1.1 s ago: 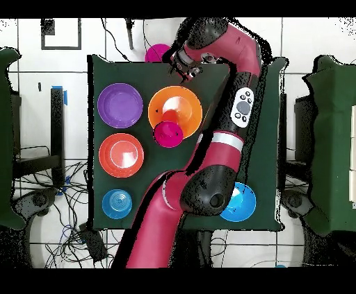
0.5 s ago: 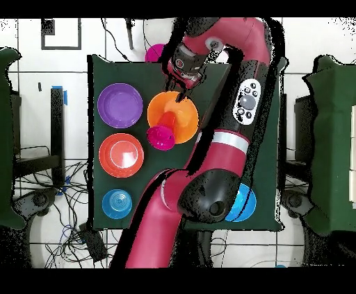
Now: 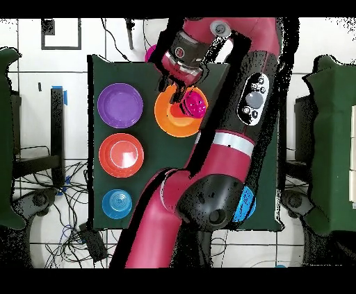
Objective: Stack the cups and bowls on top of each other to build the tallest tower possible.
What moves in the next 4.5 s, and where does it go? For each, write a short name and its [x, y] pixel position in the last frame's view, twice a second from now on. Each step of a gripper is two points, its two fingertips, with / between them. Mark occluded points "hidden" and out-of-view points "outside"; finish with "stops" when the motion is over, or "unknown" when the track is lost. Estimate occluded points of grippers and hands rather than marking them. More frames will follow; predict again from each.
red cup: [183, 108] [184, 109] [183, 119] [181, 110] [181, 110] [182, 112] [180, 110] [180, 113] stops
magenta cup: [192, 105] [194, 107] [194, 119] [190, 103] [191, 103] [192, 105] [190, 102] [191, 105] stops
gripper: [164, 91]/[175, 99] [187, 68]/[197, 76] [193, 53]/[202, 60] [179, 71]/[188, 79] [184, 72]/[193, 80] [183, 79]/[191, 86] [181, 83]/[189, 90] [181, 83]/[189, 90] [185, 86]/[185, 86] [185, 87]/[185, 87]

